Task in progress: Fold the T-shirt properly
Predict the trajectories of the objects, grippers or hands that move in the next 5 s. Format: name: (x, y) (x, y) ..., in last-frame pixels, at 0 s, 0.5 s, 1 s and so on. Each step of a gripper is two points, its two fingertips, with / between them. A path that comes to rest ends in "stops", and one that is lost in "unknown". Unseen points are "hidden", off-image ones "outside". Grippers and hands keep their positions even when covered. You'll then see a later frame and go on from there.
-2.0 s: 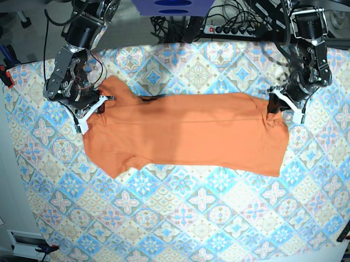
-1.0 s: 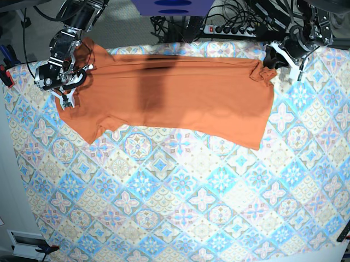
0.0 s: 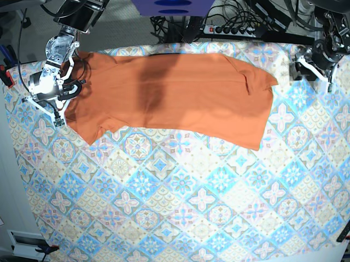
robot's left gripper: (303, 75)/(290, 73) (303, 98)/(290, 96) (294, 126)/(278, 121) (295, 123)/(279, 119) (280, 126)/(265, 122) (276, 127)/(261, 122) (273, 128)/(258, 123) (265, 128)/(259, 125) (274, 126)/(270, 125) (291, 134)/(275, 131) (268, 139)/(254, 138)
robot's right gripper: (62, 88)/(49, 92) (62, 97)/(48, 100) (78, 129)/(59, 135) (95, 132)/(78, 138) (98, 133)/(81, 137) stops

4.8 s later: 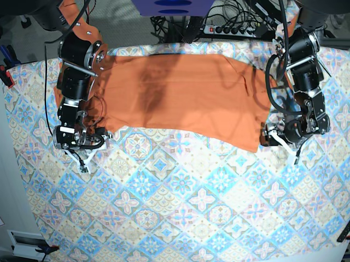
orange T-shirt: (166, 94) (166, 94) (166, 94) (166, 94) (166, 94) (166, 94) (166, 94) (166, 94) (166, 94) (166, 94) (147, 98)
robot's left gripper: (273, 136)/(259, 135) (248, 141)/(234, 138) (242, 134)/(234, 132) (247, 128)/(240, 126) (249, 128)/(241, 126) (249, 127)/(241, 125) (248, 127)/(241, 125) (249, 126)/(241, 124) (249, 126)/(241, 124) (249, 126)/(242, 124) (248, 125)/(245, 124)
robot's right gripper: (98, 133)/(82, 135) (98, 133)/(81, 135) (98, 133)/(82, 135) (88, 132)/(87, 132) (66, 121)/(66, 121) (68, 120)/(60, 120) (82, 131)/(67, 133) (97, 117)/(83, 121) (107, 118)/(94, 124) (105, 118)/(101, 120) (78, 123)/(77, 124)

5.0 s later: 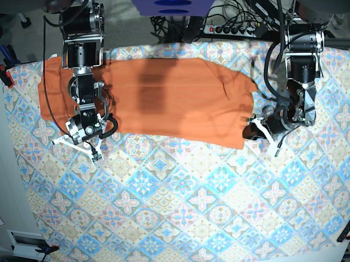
orange T-shirt: (147, 98) (147, 99) (147, 99) (147, 99) (147, 99) (146, 98) (148, 92) (150, 88) (150, 83) (147, 79) (142, 76)
robot's left gripper: (248, 125)/(245, 124) (255, 125)/(252, 124) (239, 132)/(236, 130) (255, 137)/(242, 131) (239, 134)/(226, 129) (225, 126)/(219, 123) (239, 113)/(239, 113) (243, 114)/(242, 114) (242, 114)/(241, 113) (245, 93)/(244, 92) (247, 82)/(239, 73)
robot's right gripper: (78, 123)/(77, 124) (84, 121)/(83, 121) (84, 117)/(83, 118) (84, 117)/(83, 118) (84, 117)/(83, 118) (84, 117)/(83, 117) (78, 119)/(77, 120) (73, 102)/(72, 102) (78, 81)/(77, 81) (75, 70)/(74, 70) (81, 65)/(69, 66)

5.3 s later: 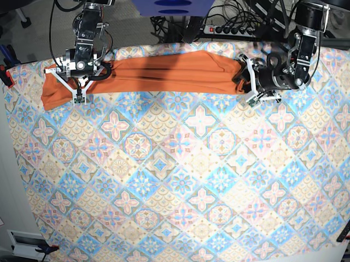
orange T-shirt: (142, 76) (140, 78) (137, 78) (137, 78) (138, 76) (139, 74) (139, 73) (139, 73) (139, 74) (140, 78) (142, 83)
robot's left gripper: (247, 83)/(240, 74) (243, 84)/(237, 75) (240, 84)/(232, 76) (239, 84)/(232, 76) (239, 84)/(232, 76) (239, 84)/(232, 76) (239, 84)/(232, 76) (239, 84)/(232, 76) (235, 85)/(228, 78) (215, 107)/(210, 102) (219, 105)/(214, 102)
robot's right gripper: (81, 65)/(68, 66) (54, 68)/(42, 66) (77, 97)/(64, 100) (96, 122)/(87, 126) (92, 101)/(91, 102) (63, 75)/(61, 76) (47, 70)/(46, 70) (58, 58)/(57, 58) (70, 53)/(69, 53) (73, 69)/(72, 69) (71, 74)/(69, 74)

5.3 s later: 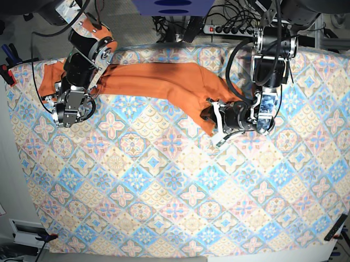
orange T-shirt: (143, 86) (144, 88) (144, 88) (145, 90) (149, 84) (149, 78) (144, 83) stops
robot's left gripper: (218, 109)/(213, 105) (214, 111)/(209, 108) (213, 112)/(209, 108) (211, 113)/(207, 110) (225, 112)/(222, 109) (244, 122)/(240, 119) (247, 107)/(243, 104) (248, 107)/(244, 105) (247, 111)/(243, 108) (248, 114)/(244, 111) (249, 121)/(242, 117)
robot's right gripper: (72, 74)/(71, 74) (73, 73)/(72, 74) (73, 71)/(72, 71) (69, 79)/(68, 79) (63, 80)/(61, 80) (47, 79)/(46, 79) (47, 81)/(46, 81) (46, 72)/(45, 72) (43, 76)/(42, 76) (37, 84)/(36, 84) (42, 91)/(41, 91)

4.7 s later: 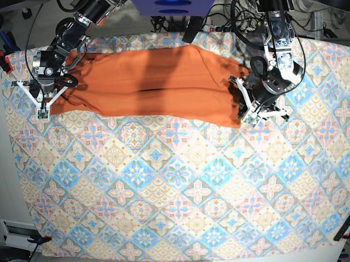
orange T-shirt: (142, 84) (142, 84) (142, 84) (142, 84) (142, 84) (142, 84) (142, 84) (139, 85) (122, 85) (126, 94) (135, 102)
robot's left gripper: (248, 115)/(243, 112) (254, 118)/(241, 109) (251, 116)/(239, 107) (245, 116)/(234, 106) (245, 115)/(234, 105) (245, 115)/(234, 105) (246, 115)/(234, 105) (245, 113)/(234, 103) (228, 108)/(225, 105) (243, 119)/(240, 116) (244, 130)/(241, 128)
robot's right gripper: (41, 90)/(39, 89) (46, 90)/(43, 90) (62, 100)/(51, 103) (58, 103)/(46, 107) (84, 106)/(72, 112) (104, 92)/(93, 98) (95, 92)/(85, 98) (91, 93)/(85, 97) (64, 92)/(63, 92) (71, 102)/(70, 103) (83, 120)/(83, 120)

